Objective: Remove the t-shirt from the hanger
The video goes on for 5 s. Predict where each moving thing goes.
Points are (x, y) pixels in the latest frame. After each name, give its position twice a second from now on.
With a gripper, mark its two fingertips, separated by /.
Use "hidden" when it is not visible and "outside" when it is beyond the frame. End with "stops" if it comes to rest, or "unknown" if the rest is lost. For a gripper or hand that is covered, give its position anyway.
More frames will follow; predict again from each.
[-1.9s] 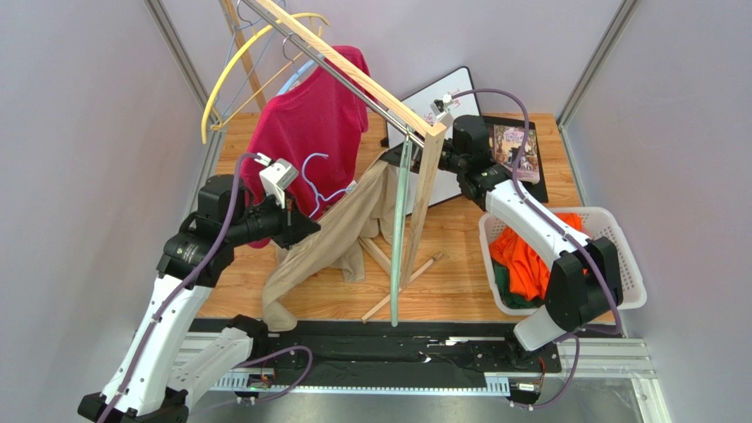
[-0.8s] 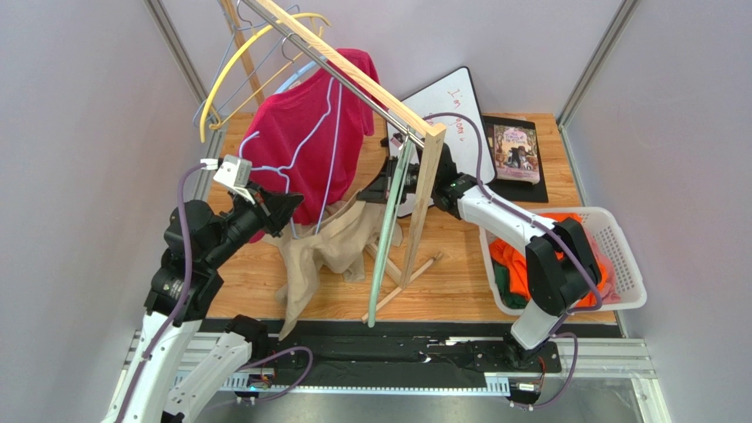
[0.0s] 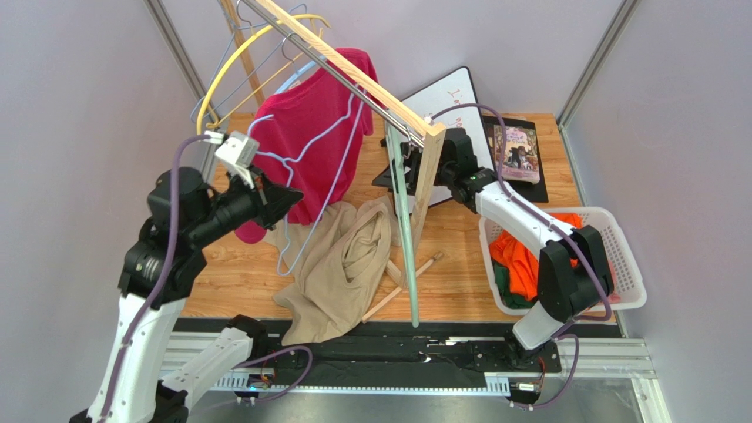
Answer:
thin blue wire hanger: (309, 174) (338, 197) (344, 193) (349, 188) (315, 188) (325, 173) (347, 164) (360, 166) (369, 167) (351, 154) (370, 167)
green hanger: (403, 217) (402, 219) (397, 217) (391, 215) (385, 209) (387, 206) (390, 201) (390, 195) (395, 191) (392, 195) (387, 202)
robot's left gripper: (304, 192)/(304, 192) (340, 197)/(340, 197) (343, 200)/(344, 200) (337, 211)/(338, 211) (305, 222)/(305, 222) (314, 209)/(314, 209) (335, 199)/(335, 199) (343, 204)/(343, 204) (355, 203)/(355, 203) (347, 207)/(351, 213) (295, 210)/(310, 220)
robot's right gripper: (374, 182)/(388, 187) (381, 163)/(386, 169) (372, 166)/(372, 166) (371, 164)/(371, 164) (376, 168)/(380, 180) (425, 167)/(436, 180) (434, 172)/(447, 186) (437, 174)/(450, 187) (436, 177)/(450, 189) (396, 210)/(412, 216) (378, 229)/(393, 232)

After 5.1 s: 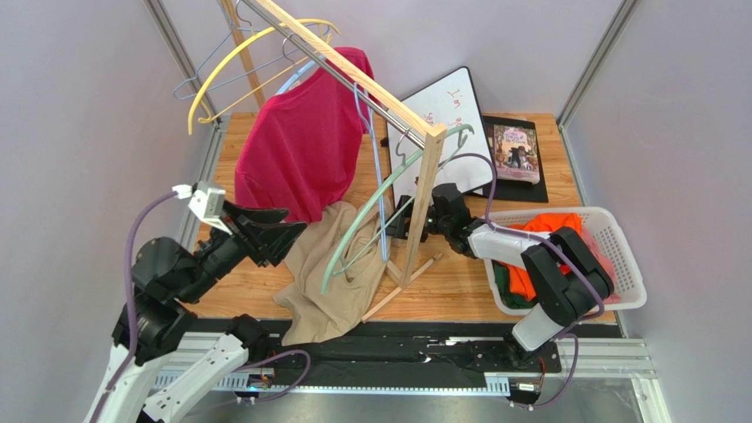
tan t-shirt: (334, 267) (346, 261) (411, 232) (527, 198) (586, 154) (648, 149) (647, 143) (589, 184) (560, 248) (542, 258) (541, 261)
red t-shirt: (302, 143) (302, 145) (304, 151) (311, 161) (318, 165) (318, 166) (315, 165) stops
thin blue wire hanger: (372, 168) (357, 166) (355, 163) (349, 159) (355, 160) (350, 165) (356, 167) (357, 170) (364, 167) (360, 167) (354, 170)
green hanger: (387, 203) (383, 206) (390, 210) (394, 217) (393, 215) (390, 215) (389, 213) (388, 211) stops
robot's left gripper: (291, 210)/(306, 220) (249, 217)/(267, 222) (241, 216)/(259, 219) (246, 216)/(264, 220) (248, 220)/(267, 225) (251, 217)/(270, 223) (257, 217)/(275, 223) (261, 220)/(279, 226) (273, 223)/(290, 229) (271, 223)/(288, 230) (239, 211)/(258, 216)
robot's right gripper: (378, 230)/(392, 233) (394, 225)/(394, 225) (511, 167)/(511, 167) (595, 97)/(595, 97) (704, 2)/(704, 2) outside outside (728, 67)/(728, 67) (618, 163)/(618, 163) (542, 221)/(542, 221) (534, 272)/(534, 272)

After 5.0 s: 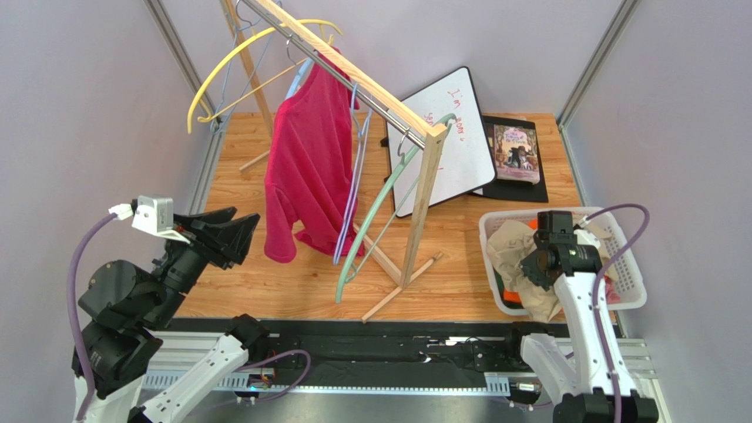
red t-shirt: (311, 161) (311, 161) (311, 161) (311, 161) (310, 155) (306, 144) (307, 135) (302, 143) (303, 187) (314, 233) (326, 234)
thin blue wire hanger: (354, 170) (353, 168) (348, 165) (353, 163) (349, 156) (349, 153) (352, 152) (350, 156) stops
thick blue wavy hanger: (305, 90) (305, 90) (305, 90) (305, 90) (300, 82) (292, 74) (292, 64) (287, 77) (295, 135) (331, 194) (347, 207)
robot's left gripper: (238, 207)/(258, 212) (242, 155)/(270, 160) (277, 116)/(305, 119) (294, 114)/(297, 114) (290, 111)/(292, 111) (286, 98)/(287, 98) (286, 91)/(286, 90) (280, 108)/(279, 108) (292, 170)/(292, 170) (331, 214)/(331, 214) (348, 228)/(348, 227)
robot's right gripper: (530, 275)/(530, 275) (525, 238)/(554, 268) (506, 210)/(539, 225) (485, 182)/(514, 194) (479, 146)/(506, 159) (480, 142)/(507, 154) (480, 142)/(507, 154) (481, 143)/(508, 154) (461, 144)/(485, 152) (429, 159)/(447, 160) (400, 190)/(412, 186)

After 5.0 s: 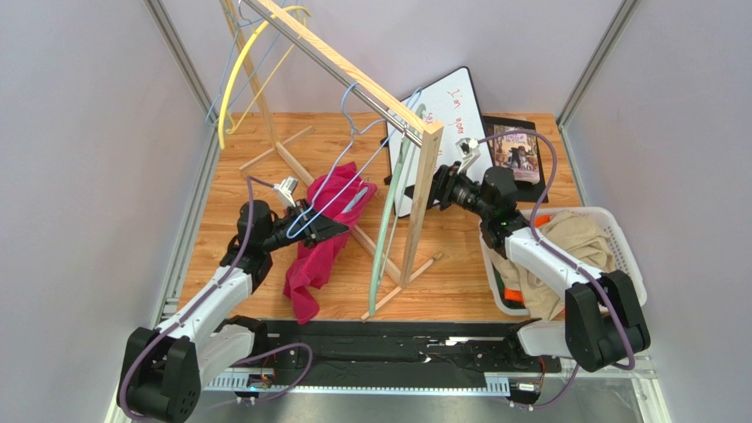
red t-shirt: (325, 234) (329, 232) (328, 234) (330, 235) (335, 231) (334, 226) (333, 226) (310, 226) (321, 219) (327, 225) (327, 227)
thick blue wavy hanger: (347, 207) (353, 206) (351, 211) (351, 211) (352, 207) (349, 199) (346, 196) (341, 192) (343, 184) (339, 192) (340, 196)
robot's left gripper: (348, 228)/(348, 228) (353, 226)/(353, 226) (358, 231)/(358, 231) (357, 230)/(357, 229) (323, 236)/(329, 237) (305, 264)/(322, 264) (304, 261)/(304, 261) (229, 261)/(229, 261) (232, 272)/(232, 272) (279, 235)/(307, 238) (295, 249)/(306, 251)
robot's right gripper: (402, 189)/(414, 185) (374, 202)/(383, 193) (364, 195)/(372, 186) (357, 195)/(359, 193) (359, 186)/(359, 186) (362, 173)/(362, 173) (361, 170)/(361, 170) (362, 165)/(362, 165) (367, 159)/(367, 159) (364, 168)/(364, 168) (362, 169)/(362, 169)

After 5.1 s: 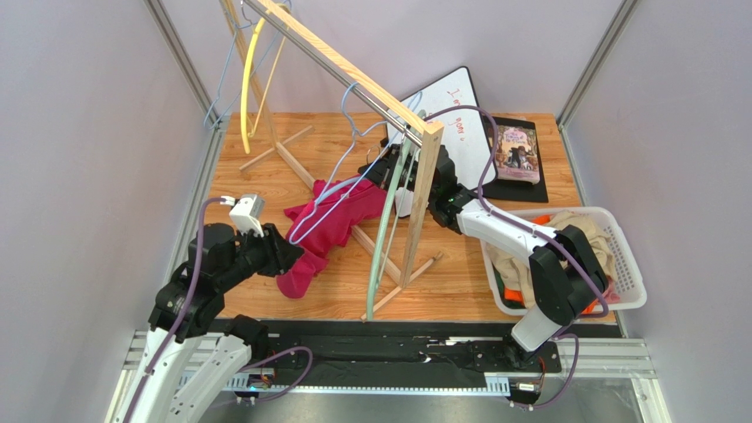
red t-shirt: (327, 227) (310, 228) (312, 231) (326, 242) stops
thick blue wavy hanger: (341, 196) (333, 193) (330, 186) (332, 199) (331, 214) (324, 217) (301, 221) (282, 229) (286, 238) (296, 235) (306, 230)
green hanger: (391, 214) (394, 213) (392, 210) (388, 213) (392, 217) (393, 217) (389, 213) (383, 201) (381, 199) (381, 204) (386, 208)
robot's left gripper: (296, 249)/(303, 249) (249, 249)/(249, 249) (259, 255)/(259, 255) (255, 229)/(280, 234) (301, 218)/(323, 222) (320, 229)/(320, 229) (281, 239)/(281, 239) (278, 248)/(278, 248) (269, 257)/(269, 257) (287, 247)/(287, 247) (293, 243)/(293, 243)
robot's right gripper: (361, 169)/(361, 169) (360, 165)/(360, 165) (361, 159)/(361, 159) (357, 167)/(357, 167) (348, 180)/(348, 180) (343, 183)/(343, 183) (355, 176)/(371, 176) (393, 177)/(411, 182) (395, 179)/(412, 183) (375, 198)/(390, 198) (374, 204)/(374, 204)

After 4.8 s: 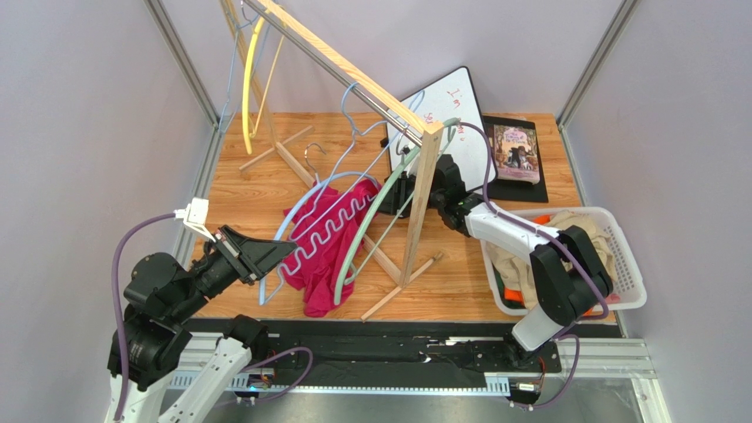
thick blue wavy hanger: (314, 226) (290, 241) (261, 238) (273, 177) (305, 130) (323, 129) (331, 139) (335, 145) stops
green hanger: (385, 207) (386, 211) (389, 213) (395, 215) (400, 217) (404, 217) (405, 217) (403, 217) (397, 217) (393, 215) (390, 213)
robot's left gripper: (296, 242)/(296, 242) (270, 263)/(270, 263) (243, 289)/(243, 289) (252, 210)/(252, 210) (292, 160)/(292, 160) (298, 171)/(298, 171) (310, 170)/(310, 170) (292, 188)/(302, 191) (240, 234)/(255, 236) (244, 242)/(261, 241) (242, 249)/(258, 249)
robot's right gripper: (370, 206)/(375, 205) (384, 198)/(384, 198) (379, 201)/(389, 201) (376, 197)/(393, 195) (379, 197)/(396, 194) (379, 197)/(396, 194) (379, 197)/(396, 194) (372, 207)/(393, 204) (369, 218)/(393, 220) (365, 228)/(388, 229) (355, 211)/(364, 212)

